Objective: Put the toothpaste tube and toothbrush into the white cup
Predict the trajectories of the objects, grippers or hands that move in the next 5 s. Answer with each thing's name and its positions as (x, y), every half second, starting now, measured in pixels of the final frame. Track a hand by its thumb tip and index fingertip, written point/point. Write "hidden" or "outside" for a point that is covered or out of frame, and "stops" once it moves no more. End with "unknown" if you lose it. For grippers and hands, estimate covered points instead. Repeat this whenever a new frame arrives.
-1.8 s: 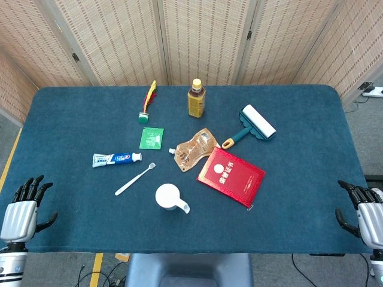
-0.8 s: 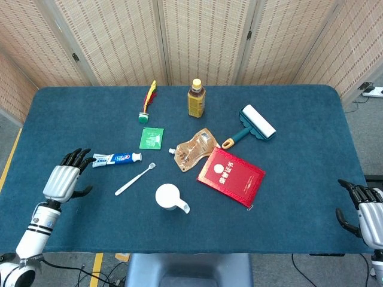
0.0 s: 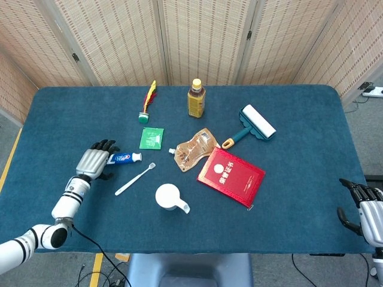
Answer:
blue and white toothpaste tube: (117, 159) (117, 159) (117, 159) (124, 158) (134, 154) (138, 150) (125, 152) (114, 156) (109, 164) (104, 173) (104, 172)
left robot hand: (113, 175)/(119, 149) (125, 169)/(131, 148) (129, 167)/(132, 150) (134, 163)/(136, 148) (141, 159)/(143, 144) (141, 156)/(141, 138) (127, 159)/(128, 144) (116, 153)/(114, 136) (111, 161)/(112, 143) (107, 172)/(113, 155) (113, 176)/(116, 157)
right robot hand: (339, 207)/(339, 179) (341, 207)/(342, 178) (344, 208)/(345, 179) (344, 208)/(345, 180) (343, 208)/(345, 179) (344, 208)/(346, 180) (344, 208)/(345, 179) (343, 207)/(344, 178) (343, 207)/(345, 179) stops

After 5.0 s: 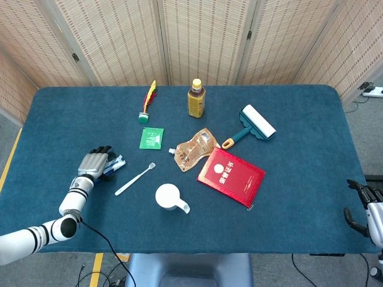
blue and white toothpaste tube: (104, 172) (104, 173) (107, 176) (108, 175) (105, 167) (112, 154) (129, 158) (144, 173) (158, 184) (166, 190) (167, 194)
left robot hand: (113, 176)/(116, 157) (108, 181)/(110, 158) (113, 184)/(115, 166) (110, 184)/(115, 166) (110, 171)/(111, 154) (113, 156)/(111, 141) (126, 161)/(128, 150) (143, 179)/(146, 166) (157, 190)/(160, 177) (165, 196)/(169, 184) (165, 199)/(173, 181)

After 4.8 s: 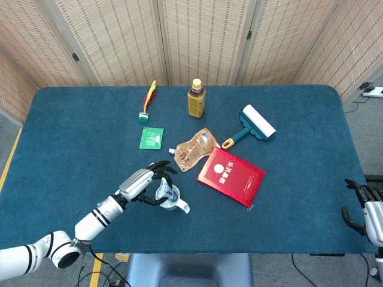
white toothbrush: (135, 179) (135, 179) (135, 179) (135, 179) (135, 179) (135, 179) (135, 179) (135, 179) (135, 179) (133, 178) (127, 175)
left robot hand: (166, 198)/(171, 186) (162, 202)/(175, 173) (147, 190)/(156, 159) (123, 172)/(127, 150) (122, 181)/(129, 157) (130, 190)/(141, 159) (131, 186)/(140, 156) (134, 185)/(143, 155) (136, 185)/(144, 154) (130, 184)/(138, 154) (124, 177)/(129, 147)

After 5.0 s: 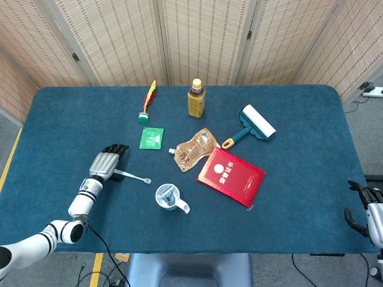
white toothbrush: (127, 175) (128, 174) (128, 173) (128, 173) (127, 178) (127, 178) (127, 176) (128, 177) (125, 168) (128, 163) (142, 164)
left robot hand: (124, 177)/(129, 147) (124, 177)/(130, 156) (124, 178)/(129, 163) (123, 179)/(128, 166) (120, 184)/(123, 172) (126, 182)/(128, 171) (127, 181)/(129, 172) (127, 181)/(130, 172) (124, 172)/(125, 165) (127, 168)/(127, 162) (143, 171)/(142, 163)

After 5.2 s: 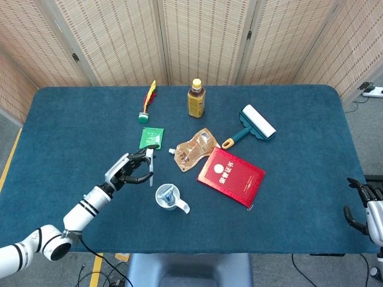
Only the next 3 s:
white toothbrush: (151, 166) (166, 168) (171, 172) (171, 182) (170, 187) stops
left robot hand: (152, 173)/(150, 164) (168, 174)/(165, 164) (172, 177)/(169, 168) (169, 181)/(173, 168) (155, 175)/(157, 159) (121, 165)/(122, 145) (83, 182)/(83, 161)
right robot hand: (346, 206)/(347, 178) (352, 199)/(355, 170) (354, 199)/(357, 170) (354, 199)/(357, 171) (352, 199)/(355, 171) (345, 199)/(346, 170) (334, 203)/(333, 176)

